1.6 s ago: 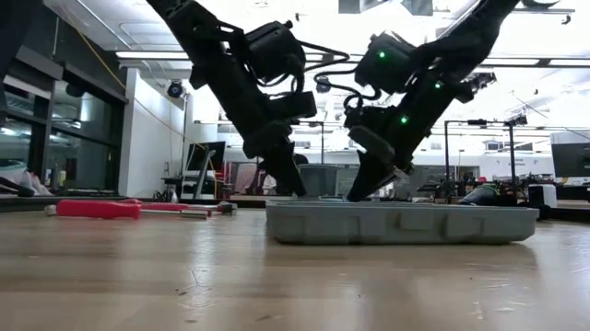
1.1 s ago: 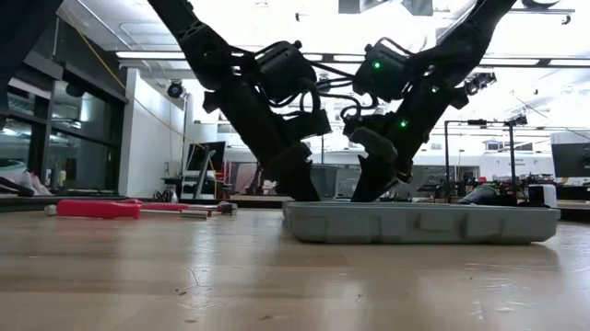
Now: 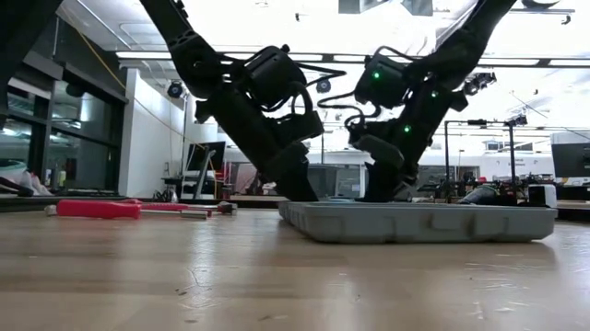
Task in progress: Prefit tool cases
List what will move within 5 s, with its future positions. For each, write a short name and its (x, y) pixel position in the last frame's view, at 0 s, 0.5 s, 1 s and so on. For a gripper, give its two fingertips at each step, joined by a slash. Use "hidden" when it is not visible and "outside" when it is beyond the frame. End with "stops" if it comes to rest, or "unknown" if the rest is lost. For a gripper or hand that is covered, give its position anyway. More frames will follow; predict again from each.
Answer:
gray plastic tool case: (418, 222) (421, 221) (424, 221) (426, 221) (428, 221) (428, 221) (433, 221) (435, 222) (444, 222) (444, 222) (439, 222)
robot's left gripper: (316, 225)/(316, 225) (320, 220)/(320, 220) (326, 231)/(326, 231) (328, 230)/(328, 230) (329, 230)/(329, 230) (329, 230)/(329, 230) (334, 227)/(334, 227) (338, 232)/(338, 232) (339, 232)/(339, 232) (343, 227)/(343, 227) (338, 224)/(338, 224)
robot's right gripper: (363, 215)/(363, 215) (331, 182)/(331, 182) (353, 185)/(353, 185) (381, 207)/(381, 207) (367, 196)/(369, 200) (361, 191)/(372, 204) (366, 200)/(380, 211) (353, 199)/(365, 212) (357, 190)/(367, 206) (368, 203)/(370, 207) (337, 146)/(337, 146)

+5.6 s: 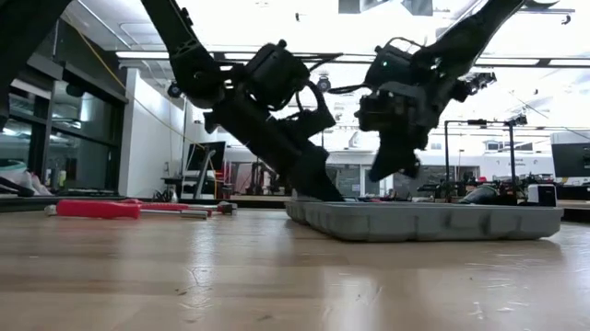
gray plastic tool case: (424, 221) (436, 223) (438, 224) (350, 221) (327, 217) (336, 217) (346, 219) (341, 219) stops
hex key set in red holder: (367, 200) (378, 200) (380, 200) hidden hidden hidden (389, 188) (385, 188) (376, 184) (368, 177) (355, 168)
robot's left gripper: (345, 201)/(345, 201) (364, 189)/(364, 189) (356, 216)/(356, 216) (362, 213)/(363, 213) (340, 193)/(340, 193) (322, 210)/(322, 210) (334, 211)/(334, 211) (369, 193)/(370, 193) (380, 181)/(380, 181) (370, 178)/(370, 178) (351, 166)/(351, 166)
robot's right gripper: (374, 178)/(374, 178) (414, 214)/(414, 214) (412, 219)/(412, 219) (399, 220)/(399, 220) (378, 213)/(378, 213) (372, 204)/(372, 204) (395, 216)/(395, 216) (389, 214)/(389, 214) (375, 205)/(375, 205) (358, 185)/(358, 185) (336, 159)/(336, 159)

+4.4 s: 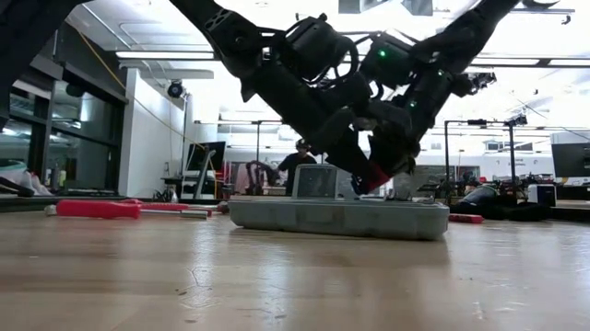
gray plastic tool case: (339, 218) (339, 218) (339, 218) (339, 218) (339, 218) (339, 218) (341, 218) (345, 218) (351, 219) (355, 220) (369, 220)
hex key set in red holder: (371, 179) (358, 170) (347, 163) (345, 170) (342, 177) hidden hidden hidden hidden hidden hidden
robot's left gripper: (374, 180)/(374, 180) (352, 167)/(352, 167) (345, 167)/(345, 167) (339, 171)/(339, 171) (336, 174)/(336, 174) (336, 173)/(336, 173) (290, 202)/(290, 202) (273, 197)/(273, 197) (272, 210)/(272, 210) (273, 209)/(273, 209) (271, 213)/(271, 213)
robot's right gripper: (361, 188)/(361, 188) (338, 163)/(338, 163) (335, 161)/(335, 161) (337, 162)/(337, 162) (338, 163)/(338, 163) (340, 165)/(340, 165) (383, 202)/(383, 202) (412, 188)/(412, 188) (444, 207)/(444, 207) (489, 197)/(489, 197) (467, 205)/(467, 205)

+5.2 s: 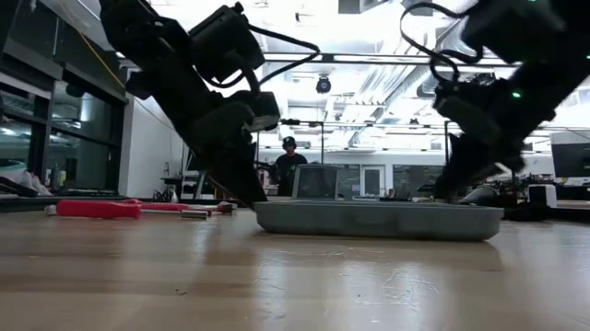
red screwdriver bit holder: (199, 211) (199, 211) (199, 211) (199, 211) (199, 211) (198, 211) (197, 211) (197, 211) (211, 198) (247, 165) (283, 143)
robot's left gripper: (269, 214)/(269, 214) (266, 200)/(266, 200) (231, 173)/(231, 173) (213, 200)/(215, 202) (214, 203)/(215, 200) (194, 211)/(194, 212) (186, 223)/(186, 225) (186, 223)/(185, 224) (190, 212)/(190, 212) (229, 175)/(229, 175) (287, 144)/(287, 143)
robot's right gripper: (436, 194)/(436, 194) (408, 179)/(408, 179) (406, 163)/(406, 163) (420, 182)/(420, 182) (429, 189)/(429, 189) (428, 189)/(428, 189) (428, 189)/(428, 189) (428, 189)/(428, 189) (429, 190)/(429, 190) (439, 183)/(439, 183) (479, 208)/(479, 208)

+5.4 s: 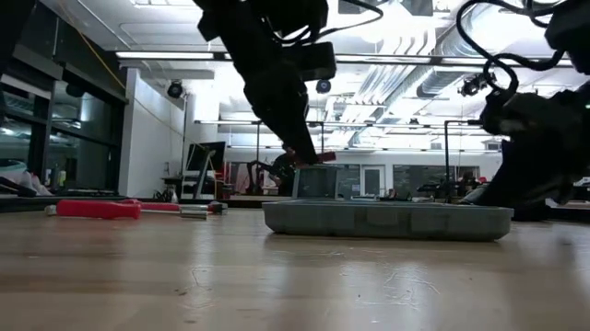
gray plastic tool case: (388, 220) (324, 218) (332, 217) (336, 217) (300, 216) (281, 216) (278, 216) (281, 216) (285, 216) stops
red screwdriver bit holder: (315, 159) (301, 160) (307, 155) (311, 160) (288, 180) (279, 193) hidden hidden hidden (297, 197) hidden
robot's left gripper: (314, 160)/(314, 160) (299, 161)/(299, 160) (304, 156)/(306, 154) (308, 155)/(311, 153) (283, 185)/(284, 185) (278, 192)/(278, 193) (282, 191)/(280, 193) (275, 209)/(271, 213) (284, 208)/(281, 211) (293, 198)/(291, 200) (287, 214)/(285, 216)
robot's right gripper: (478, 211)/(478, 211) (404, 201)/(404, 201) (392, 197)/(392, 197) (432, 211)/(432, 211) (397, 215)/(397, 215) (389, 206)/(389, 206) stops

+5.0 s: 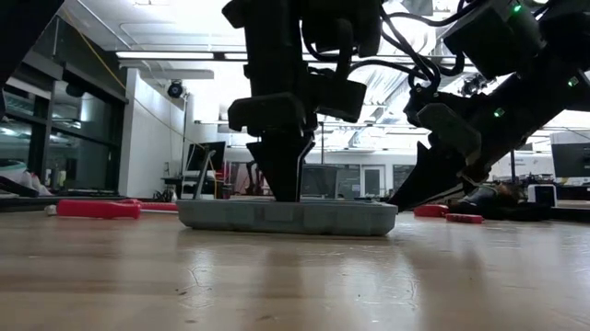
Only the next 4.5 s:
robot's left gripper: (287, 214)/(285, 216) (289, 215)/(286, 219) (289, 209)/(285, 213) (277, 181)/(273, 184) (259, 154)/(259, 157) (256, 182)/(257, 185) (263, 178)/(264, 181) (270, 176)/(271, 178) (285, 208)/(284, 211) (272, 229)/(270, 232)
robot's right gripper: (392, 208)/(392, 208) (392, 206)/(392, 206) (393, 183)/(393, 183) (389, 176)/(389, 176) (336, 174)/(336, 174) (321, 183)/(321, 183) (319, 192)/(319, 192) (312, 206)/(312, 206) (313, 208)/(313, 208) (315, 202)/(315, 202)

